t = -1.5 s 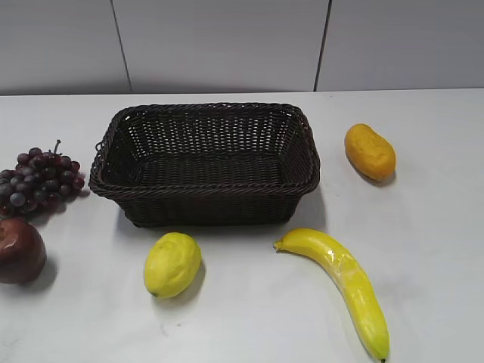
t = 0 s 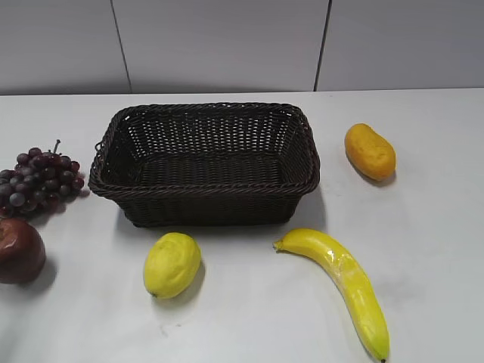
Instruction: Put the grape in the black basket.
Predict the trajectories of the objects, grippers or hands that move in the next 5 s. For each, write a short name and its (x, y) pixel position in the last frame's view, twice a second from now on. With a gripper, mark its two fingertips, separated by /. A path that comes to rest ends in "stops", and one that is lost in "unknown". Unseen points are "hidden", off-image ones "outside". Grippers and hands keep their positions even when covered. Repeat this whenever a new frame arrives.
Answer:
bunch of purple grapes: (39, 181) (39, 181) (39, 181) (38, 177) (34, 168) (30, 143) (23, 53) (115, 41) (155, 91) (175, 150) (186, 153)
robot's left gripper: outside outside outside/(38, 176) (18, 183)/(59, 197) (36, 191)/(50, 196) (7, 122)/(14, 124) outside outside (204, 82)/(210, 83) (193, 125)/(229, 137) (167, 27)/(211, 41)

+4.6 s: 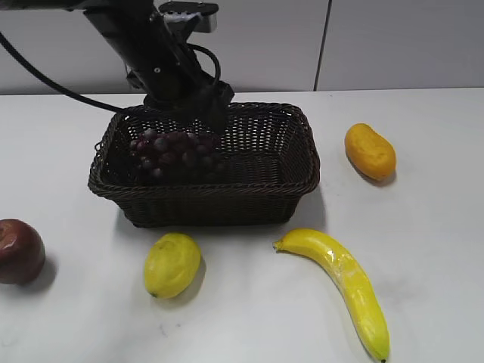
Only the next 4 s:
bunch of purple grapes: (177, 157) (187, 152) stops
robot's left gripper: (193, 122)/(229, 135) (155, 8)/(201, 22) outside outside outside stops

